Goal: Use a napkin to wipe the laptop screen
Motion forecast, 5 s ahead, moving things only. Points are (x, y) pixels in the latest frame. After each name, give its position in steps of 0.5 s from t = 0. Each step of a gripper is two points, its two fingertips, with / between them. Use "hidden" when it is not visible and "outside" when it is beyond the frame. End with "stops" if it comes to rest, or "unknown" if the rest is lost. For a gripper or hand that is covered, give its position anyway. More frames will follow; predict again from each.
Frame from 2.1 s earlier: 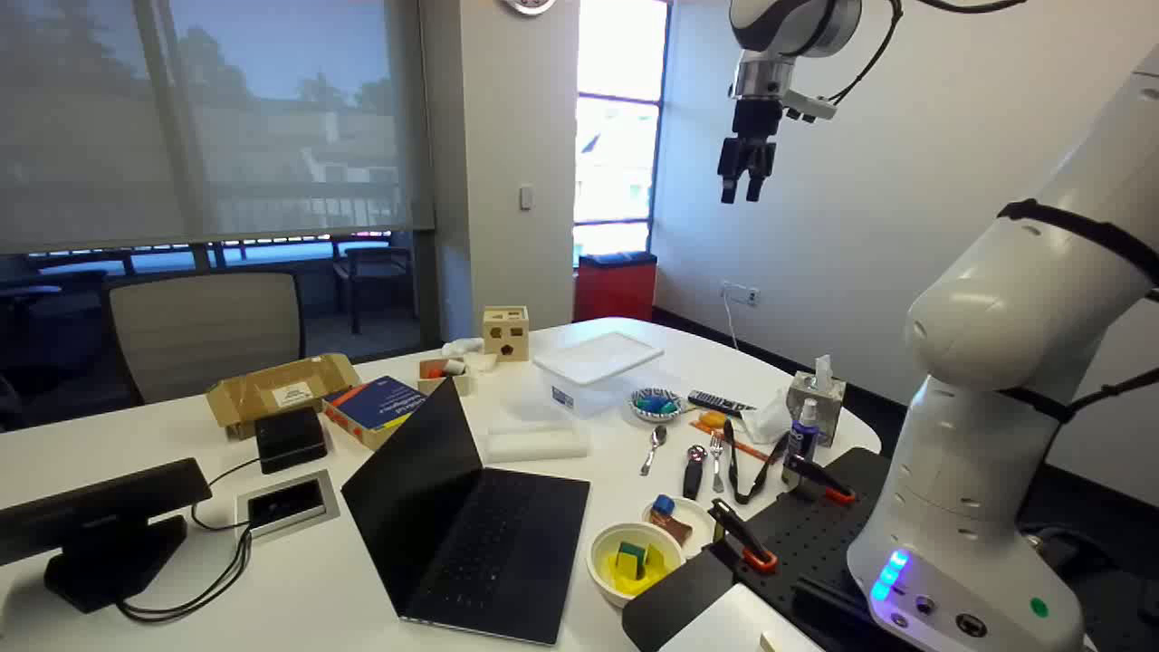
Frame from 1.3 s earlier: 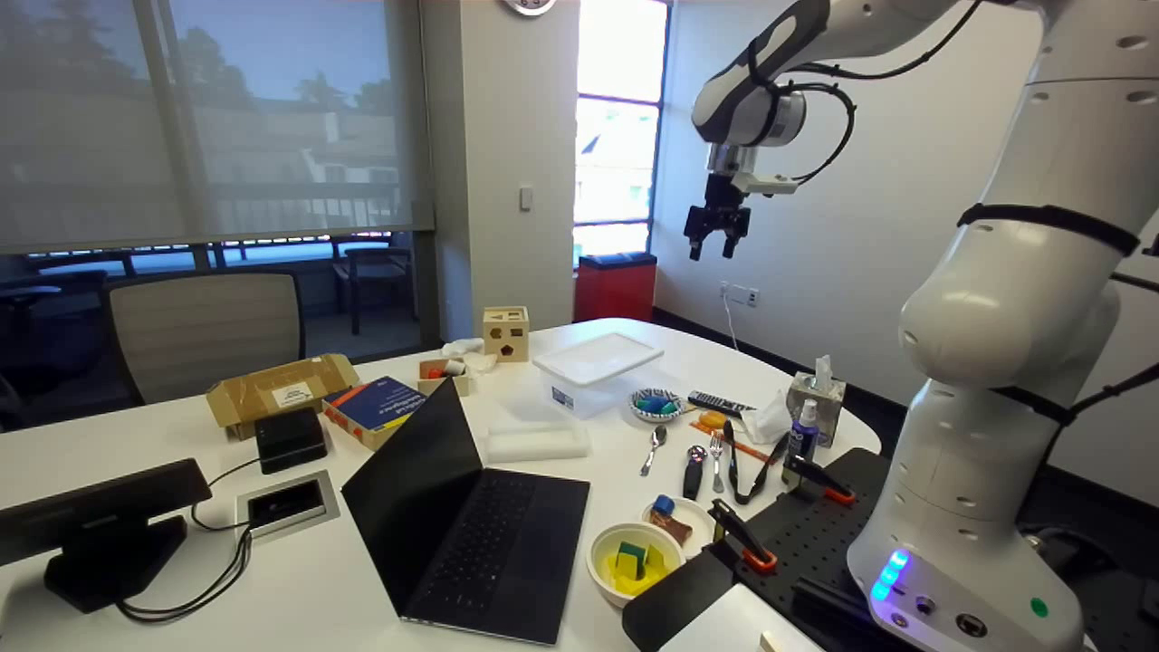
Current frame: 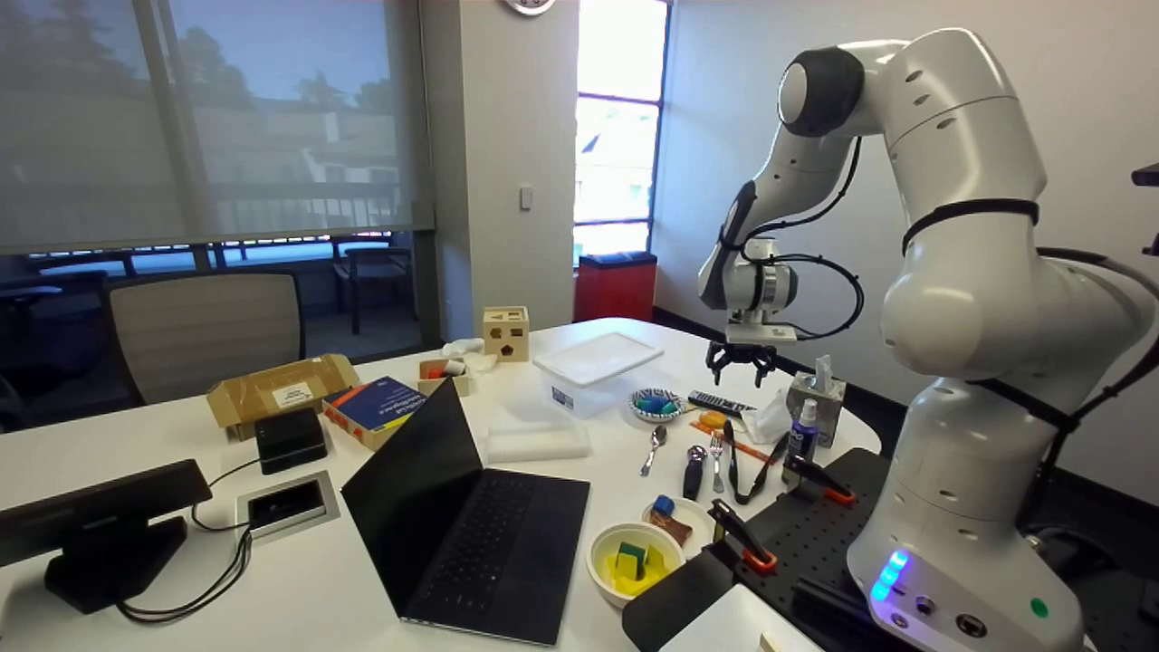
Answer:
white paper napkin: (768, 420) (768, 420) (768, 420) (768, 420) (768, 420) (768, 420) (765, 421) (762, 417) (738, 399) (669, 393) (576, 398)
gripper: (756, 385)/(719, 383) (773, 400)/(735, 396) (782, 407)/(744, 402) (801, 416)/(762, 410) (789, 407)/(752, 401) (781, 417)/(756, 413) (766, 412)/(763, 412) (763, 405)/(762, 405) (754, 369)/(754, 369) (666, 347)/(666, 347) (576, 367)/(576, 367)

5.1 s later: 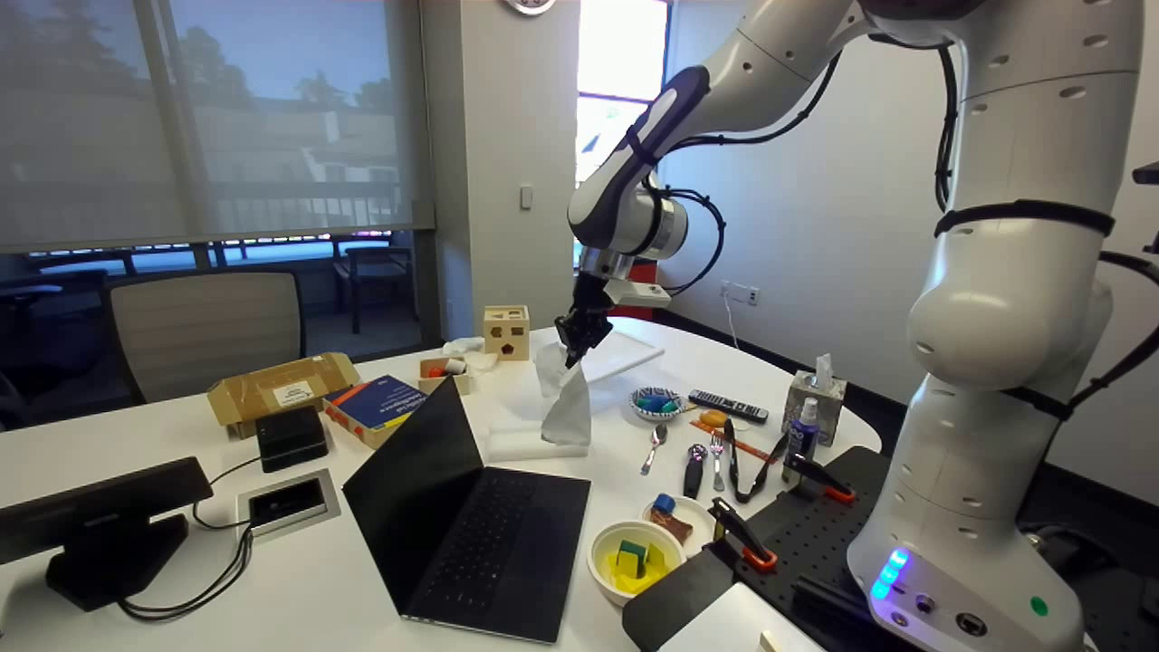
white paper napkin: (563, 398) (544, 409) (502, 446) (470, 479) (439, 513) (410, 544) (429, 522) (448, 500) (464, 479) (470, 458) (470, 443)
gripper: (572, 368)/(572, 368) (572, 367)/(572, 367) (511, 413)/(511, 413) (468, 447)/(467, 447) (416, 477)/(416, 478) (381, 518)/(381, 518) (390, 501)/(390, 501) (428, 466)/(428, 466) (462, 436)/(462, 436) (472, 417)/(471, 417) (463, 406)/(463, 406)

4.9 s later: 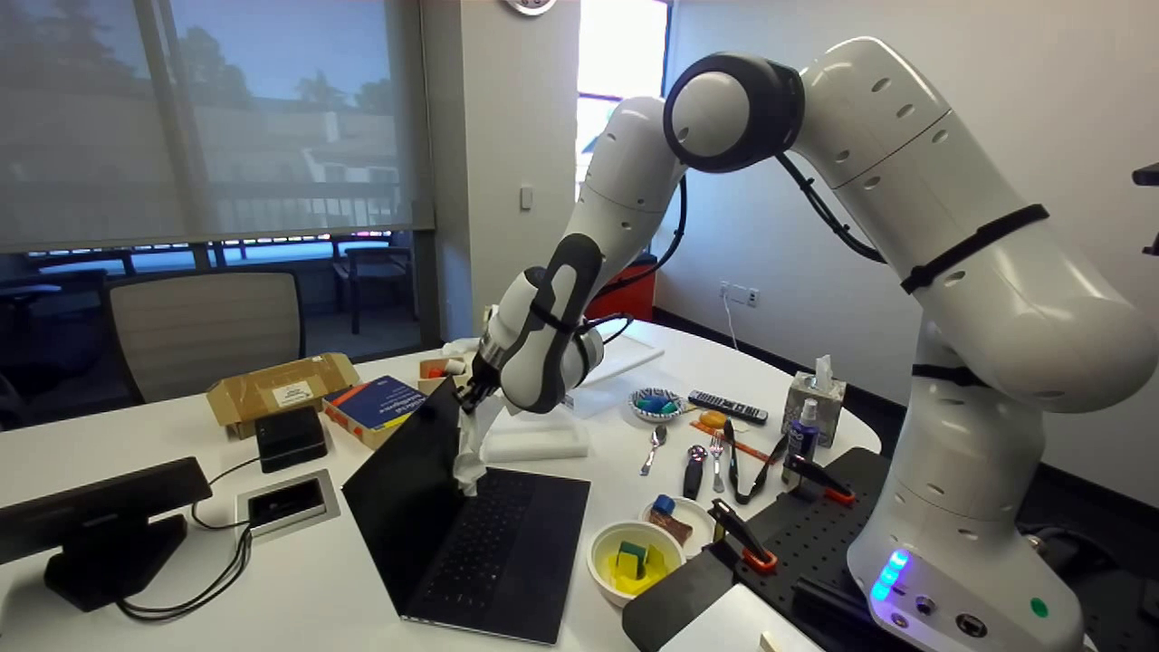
white paper napkin: (474, 442) (456, 448) (437, 454) (417, 469) (392, 521) (389, 567) (408, 538) (429, 500) (446, 477) (459, 469) (464, 467)
gripper: (467, 408)/(467, 408) (442, 401)/(442, 402) (412, 414)/(412, 414) (386, 441)/(386, 441) (357, 499)/(357, 500) (363, 533)/(363, 534) (393, 486)/(393, 487) (411, 460)/(410, 460) (430, 437)/(430, 437) (450, 429)/(450, 430) (455, 432)/(455, 432)

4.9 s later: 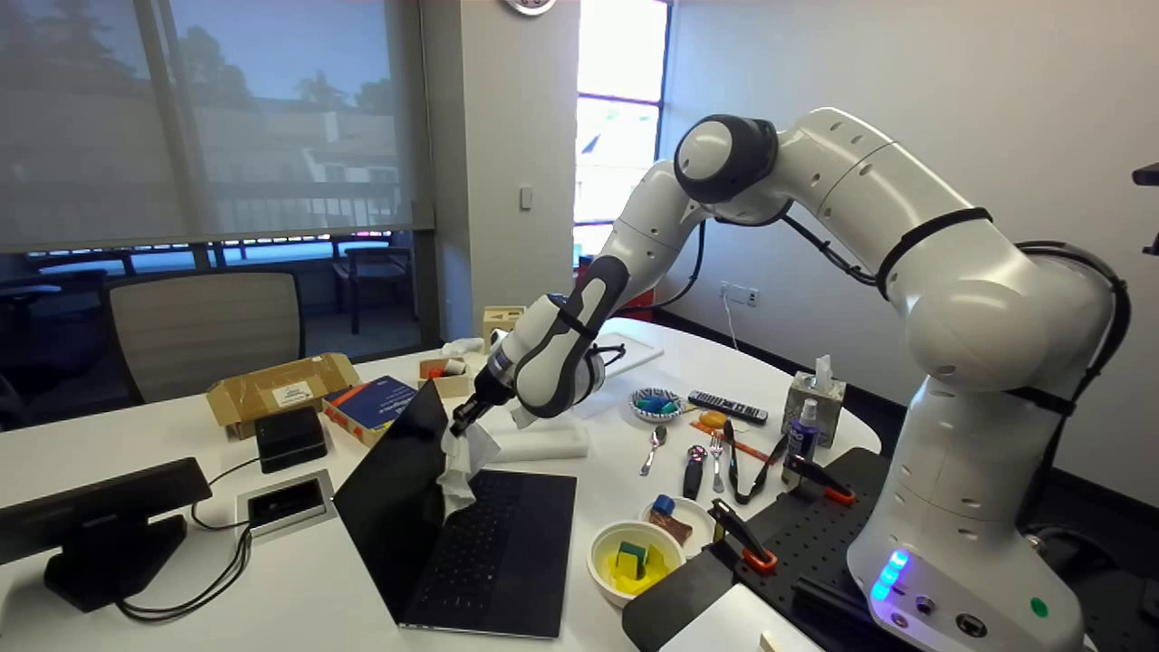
white paper napkin: (464, 467) (462, 470) (452, 486) (433, 505) (433, 531) (433, 557) (444, 555) (486, 477) (551, 425) (630, 393) (721, 368)
gripper: (455, 430)/(455, 431) (448, 443)/(448, 443) (436, 464)/(436, 464) (402, 505)/(401, 505) (377, 551)/(377, 552) (382, 569)/(382, 570) (416, 531)/(416, 531) (484, 433)/(484, 434) (564, 392)/(564, 393) (645, 364)/(644, 364) (734, 338)/(734, 338)

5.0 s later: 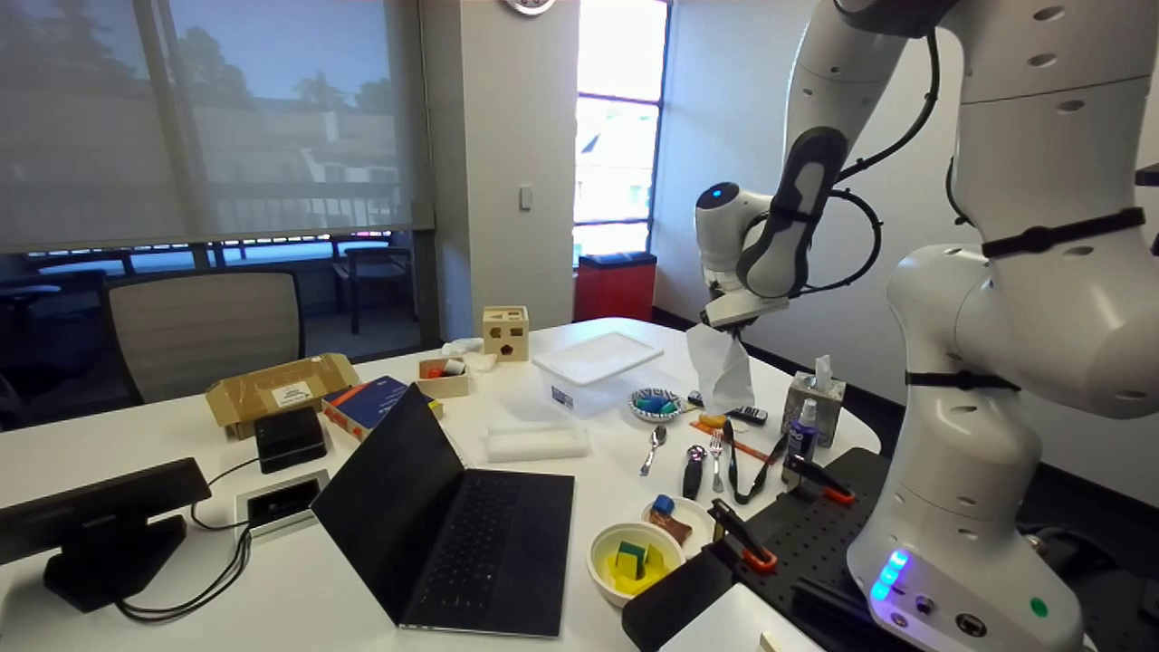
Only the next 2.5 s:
white paper napkin: (721, 368) (745, 349) (733, 339) (723, 351) (729, 367) (746, 386)
gripper: (734, 338)/(734, 338) (758, 320)/(757, 321) (748, 314)/(748, 314) (739, 325)/(738, 325) (747, 345)/(746, 345) (755, 357)/(743, 356)

